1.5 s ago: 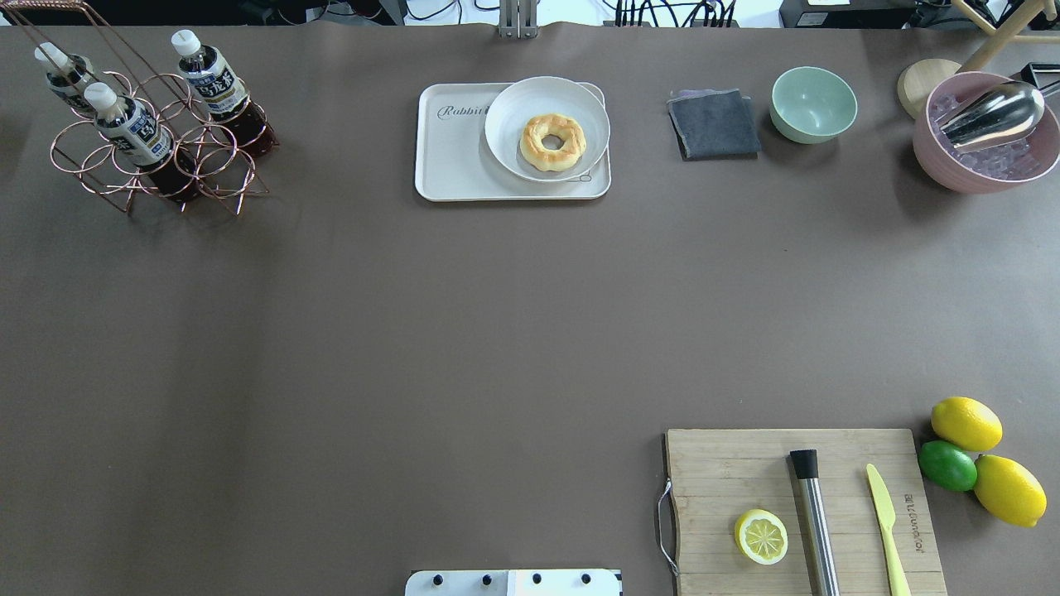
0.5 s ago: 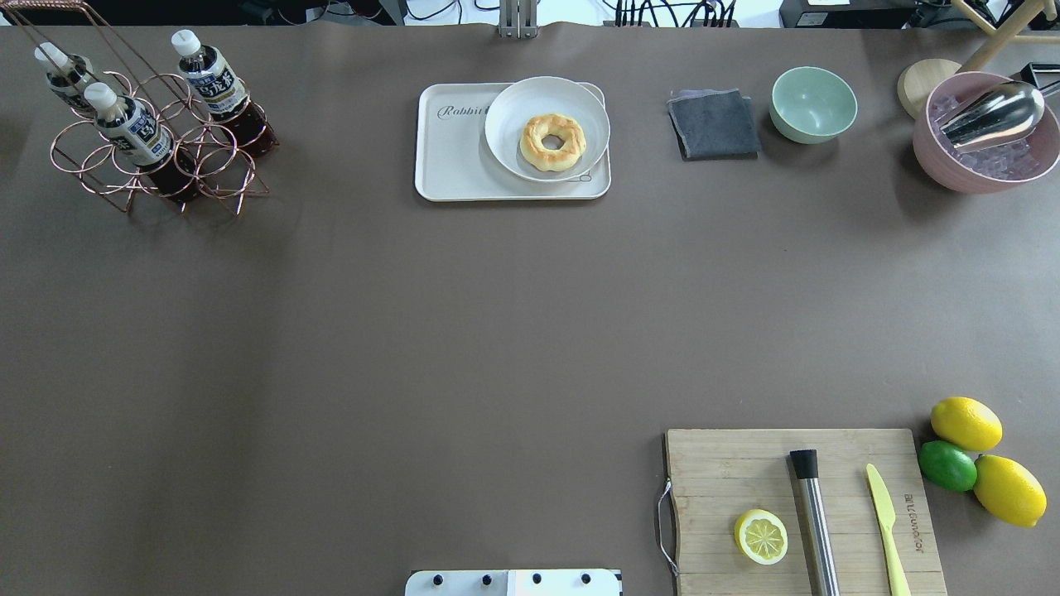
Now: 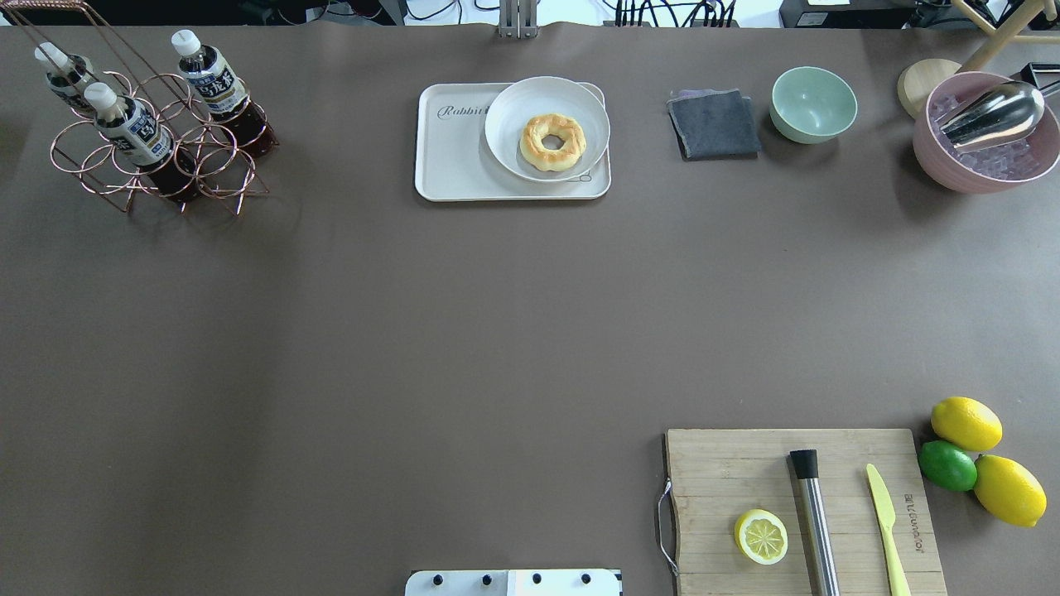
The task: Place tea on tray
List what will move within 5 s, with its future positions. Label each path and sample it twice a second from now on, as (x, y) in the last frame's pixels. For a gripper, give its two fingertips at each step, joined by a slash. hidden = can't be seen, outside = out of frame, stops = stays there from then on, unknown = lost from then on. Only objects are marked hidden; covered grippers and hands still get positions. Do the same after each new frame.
robot's left gripper: outside outside outside outside outside/(37, 125) (23, 105)/(88, 114) (72, 107)/(133, 116) (80, 100)/(133, 112) (84, 91)/(129, 102) (84, 82)/(124, 91) (90, 83)/(125, 91)
robot's right gripper: outside outside outside outside outside (1045, 183)/outside (1031, 184)/outside stops

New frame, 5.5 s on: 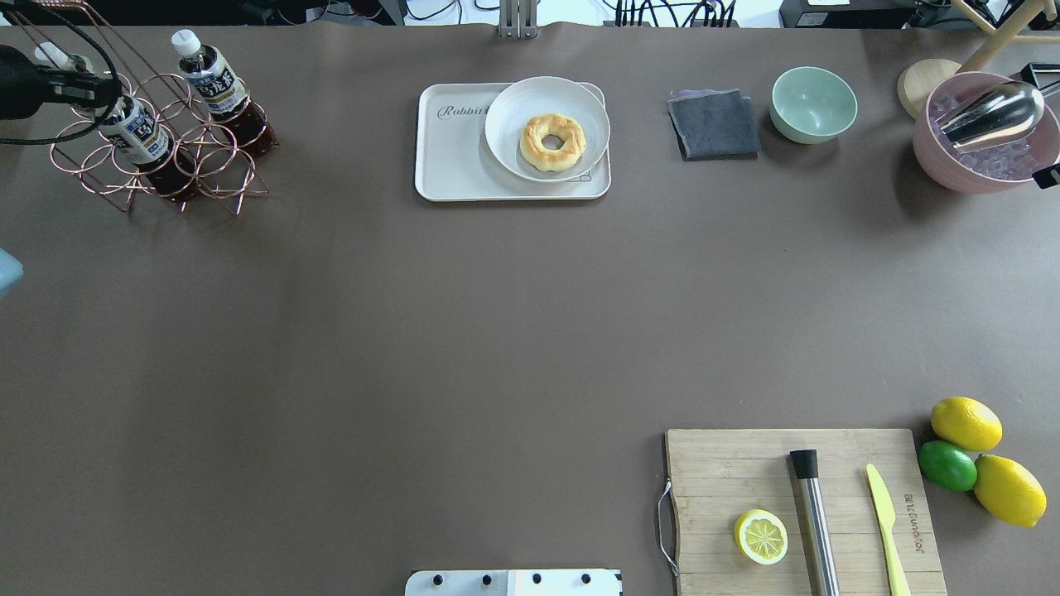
tea bottle with white cap: (142, 146) (103, 106) (76, 73) (146, 88) (314, 158) (429, 224) (493, 284) (503, 293) stops
robot's left gripper: (100, 78)/(123, 83) (45, 25)/(70, 30) outside outside/(145, 2) (335, 93)/(363, 101) (445, 190)/(472, 199) (484, 230)/(511, 237) (494, 243)/(520, 251) (492, 242)/(530, 254) (433, 204)/(510, 224) (291, 175)/(364, 190)
robot's right gripper: (1030, 181)/outside (1029, 180)/outside (1022, 169)/outside (941, 145)/(981, 102) (858, 139)/(892, 91) (788, 138)/(823, 88) (758, 147)/(793, 96) (754, 149)/(789, 98) (752, 150)/(787, 99) (735, 147)/(771, 96) (641, 165)/(686, 118)

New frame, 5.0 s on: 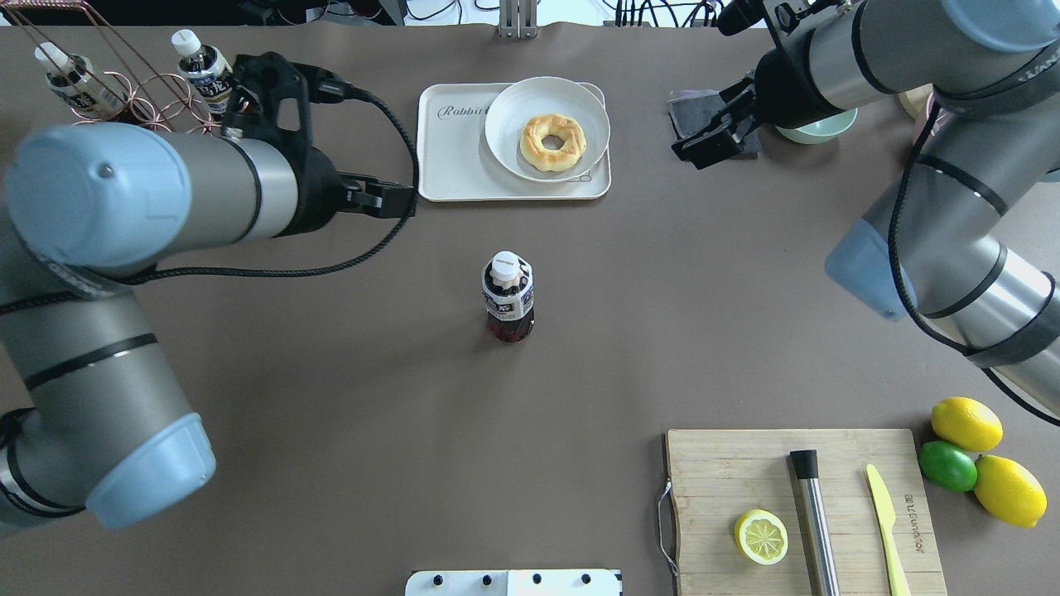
tea bottle with white cap: (508, 298) (508, 298) (508, 298) (508, 298) (508, 298) (508, 298) (506, 294) (493, 239) (474, 161) (452, 109) (450, 103)
robot's left gripper: (295, 175)/(368, 190) (123, 184)/(193, 206) (71, 203)/(137, 229) stops
robot's right gripper: (643, 164)/(688, 117) (535, 218)/(591, 177) (485, 270)/(548, 232) (486, 285)/(547, 249) (471, 283)/(527, 249) (476, 280)/(524, 251) (481, 270)/(509, 253) (472, 211)/(496, 198) (446, 118)/(470, 107) (414, 62)/(438, 52) (411, 57)/(433, 48)

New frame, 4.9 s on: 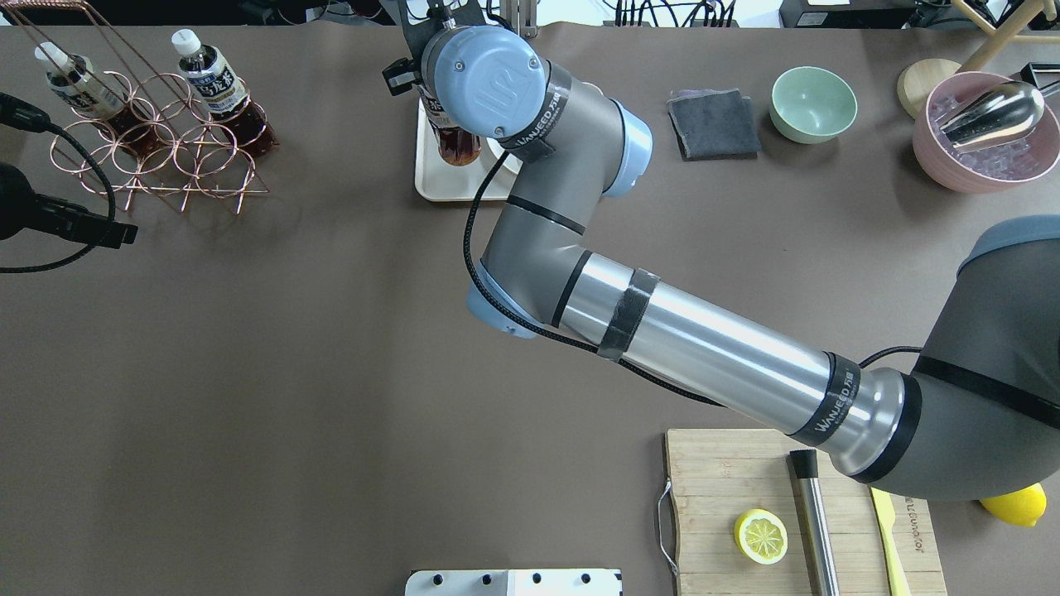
robot's left gripper: (70, 207)/(135, 233) (71, 207)/(136, 231) (72, 206)/(138, 229) (73, 206)/(139, 228) (40, 206)/(104, 224) outside outside outside outside outside outside
robot's right gripper: (410, 55)/(432, 47) (414, 59)/(436, 51) (415, 61)/(437, 52) (394, 63)/(452, 40) (436, 73)/(498, 51) (580, 105)/(642, 88) (787, 156)/(851, 138) (1033, 196)/outside outside outside outside

